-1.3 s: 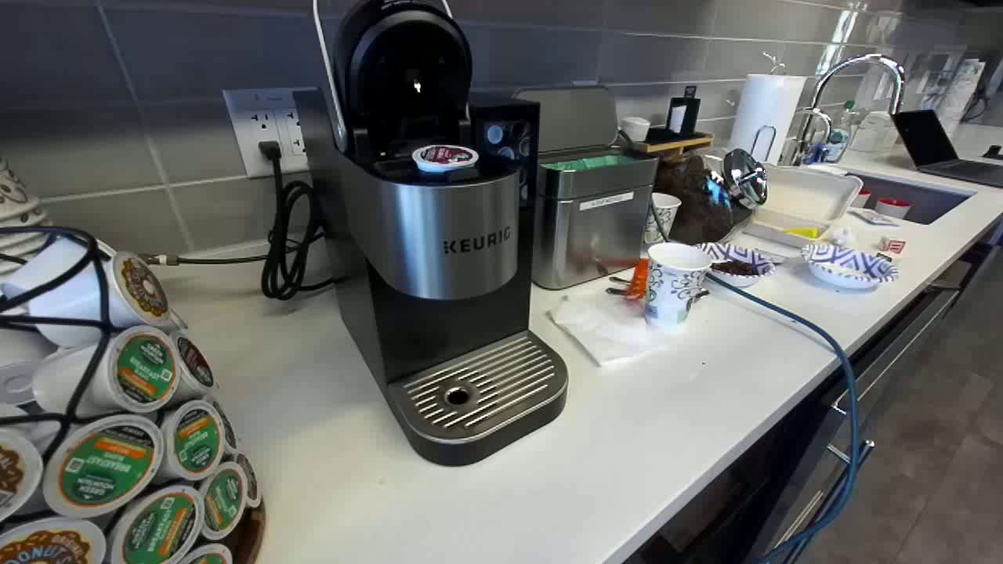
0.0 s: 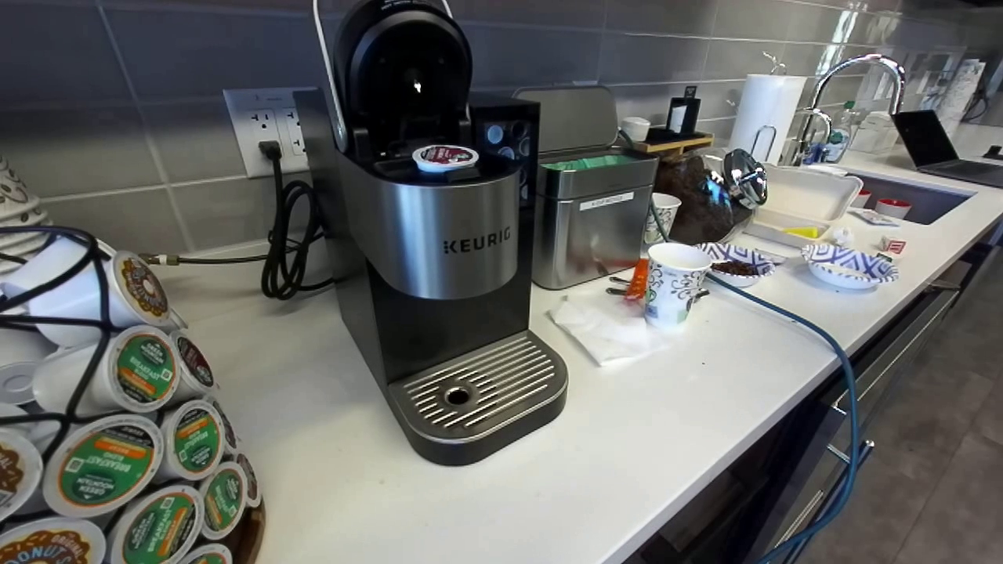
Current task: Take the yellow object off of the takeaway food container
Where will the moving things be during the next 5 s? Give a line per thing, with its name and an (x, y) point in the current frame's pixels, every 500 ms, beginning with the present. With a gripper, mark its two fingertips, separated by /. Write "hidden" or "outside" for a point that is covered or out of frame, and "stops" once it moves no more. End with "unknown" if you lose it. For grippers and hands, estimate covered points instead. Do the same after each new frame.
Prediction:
gripper: outside outside outside outside outside/(989, 122) (937, 110)/(904, 127) (936, 108)/(904, 125) (893, 119)/(869, 135) (851, 172)/(840, 183) (823, 196)/(813, 206) (818, 216)/(807, 223)

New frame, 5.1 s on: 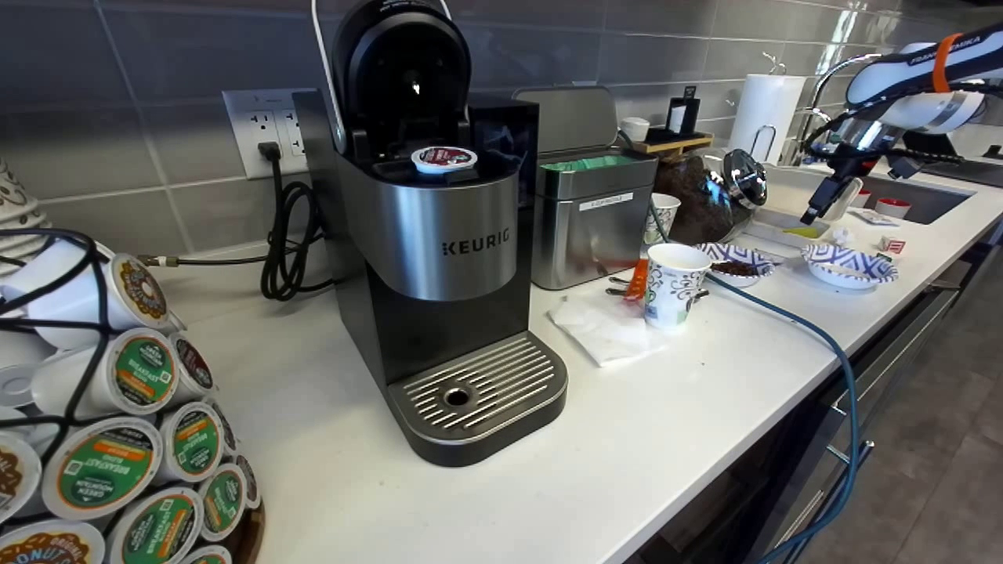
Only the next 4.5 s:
small yellow packet: (804, 232) (804, 232) (804, 232) (804, 231) (809, 221) (815, 211) (836, 226) (859, 243) (871, 252) (873, 254)
gripper: (818, 216)/(807, 223) (823, 219)/(809, 228) (819, 226)/(803, 234) (811, 231)/(797, 238) (810, 231)/(804, 235) (825, 212)/(819, 215) (857, 226)/(852, 228) (881, 255)/(872, 253) (889, 248)/(869, 245) (930, 203)/(899, 203)

